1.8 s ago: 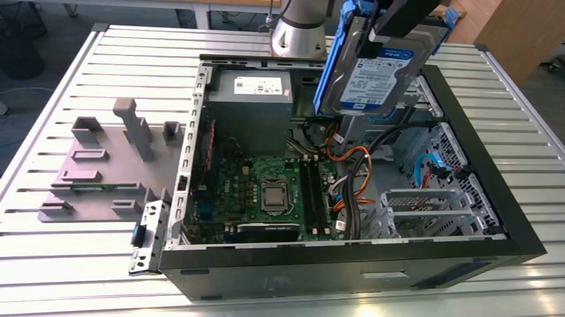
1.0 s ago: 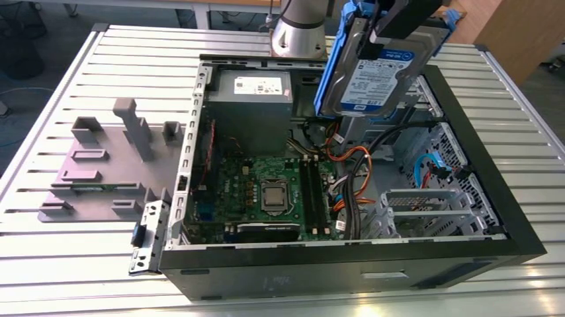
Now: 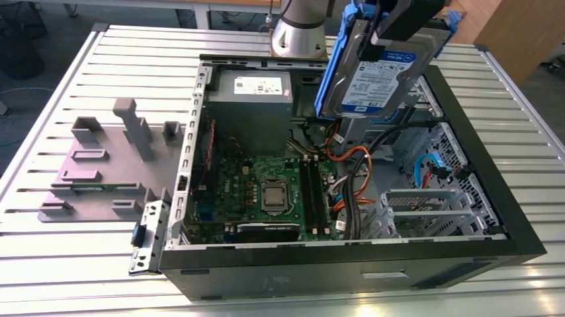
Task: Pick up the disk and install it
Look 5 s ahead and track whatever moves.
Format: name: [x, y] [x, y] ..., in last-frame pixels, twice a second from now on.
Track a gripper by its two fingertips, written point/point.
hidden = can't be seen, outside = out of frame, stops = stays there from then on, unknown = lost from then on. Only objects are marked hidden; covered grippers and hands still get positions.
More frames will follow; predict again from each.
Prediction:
hard disk in blue caddy: [380, 63] [380, 64] [381, 65] [381, 65] [382, 66] [382, 67] [383, 68] [384, 70] stops
gripper: [361, 47]/[366, 63] [362, 48]/[366, 64] [362, 48]/[367, 65] [363, 49]/[367, 66] [364, 50]/[368, 66] [364, 51]/[369, 67] [365, 52]/[369, 68] [365, 53]/[370, 69] stops

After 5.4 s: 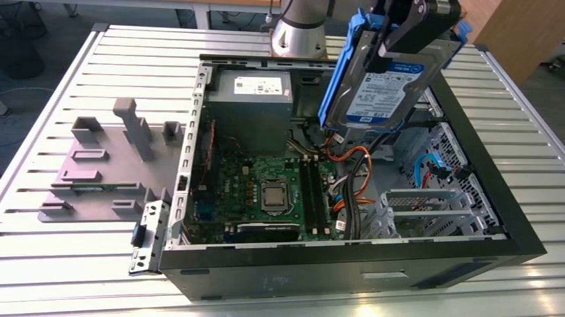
gripper: [368, 57]/[372, 74] [368, 58]/[373, 75] [369, 59]/[373, 76] [369, 60]/[374, 77] [369, 61]/[374, 78] [370, 62]/[375, 80] [370, 63]/[375, 81] [370, 64]/[375, 82] stops

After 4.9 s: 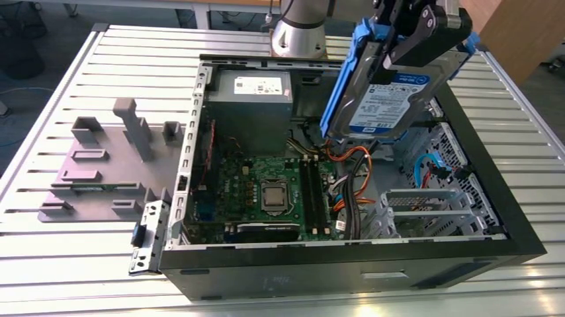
hard disk in blue caddy: [392, 84] [392, 85] [392, 86] [393, 88] [394, 89] [394, 90] [394, 91] [394, 92] stops
gripper: [372, 67]/[377, 85] [372, 68]/[377, 86] [372, 69]/[378, 87] [373, 70]/[378, 89] [373, 71]/[379, 90] [374, 72]/[379, 91] [374, 74]/[380, 93] [375, 75]/[380, 94] stops

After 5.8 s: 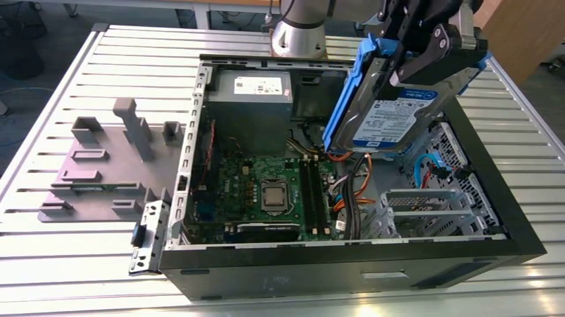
hard disk in blue caddy: [396, 98] [397, 99] [398, 101] [398, 102] [399, 103] [399, 104] [400, 106] [400, 107] [401, 109] stops
gripper: [377, 80]/[383, 100] [377, 82]/[383, 102] [378, 83]/[384, 103] [378, 84]/[384, 104] [379, 85]/[385, 106] [380, 87]/[385, 107] [380, 88]/[386, 109] [381, 90]/[387, 110] [381, 91]/[387, 112] stops

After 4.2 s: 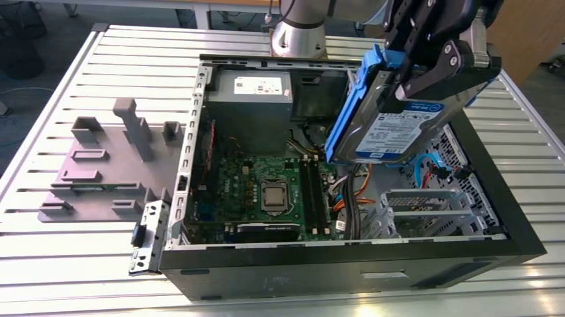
hard disk in blue caddy: [401, 109] [402, 111] [402, 112] [403, 114] [403, 115] [403, 116] [404, 118] [404, 119] [405, 121] stops
gripper: [381, 91]/[387, 113] [382, 93]/[388, 114] [382, 95]/[389, 116] [383, 96]/[389, 118] [384, 98]/[390, 120] [384, 98]/[390, 121] [384, 100]/[391, 123] [385, 102]/[391, 125] [385, 104]/[392, 126] stops

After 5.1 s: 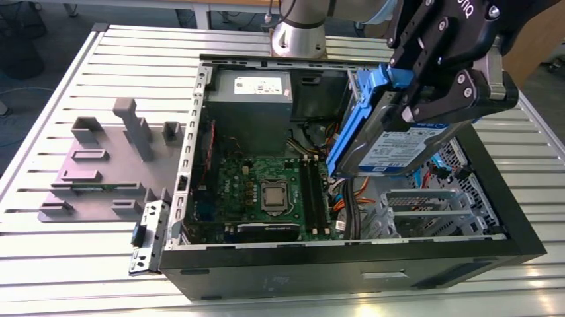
hard disk in blue caddy: [406, 124] [407, 126] [407, 127] [408, 128] [409, 128] [410, 129] [412, 129] [415, 129] [418, 129] [421, 129] [424, 129]
gripper: [386, 107]/[393, 130] [386, 108]/[393, 132] [387, 110]/[394, 134] [387, 112]/[394, 135] [388, 112]/[395, 136] [388, 112]/[396, 136] [391, 113]/[399, 136] [395, 113]/[402, 137] [398, 113]/[405, 137] [400, 114]/[408, 137] [403, 114]/[411, 137]

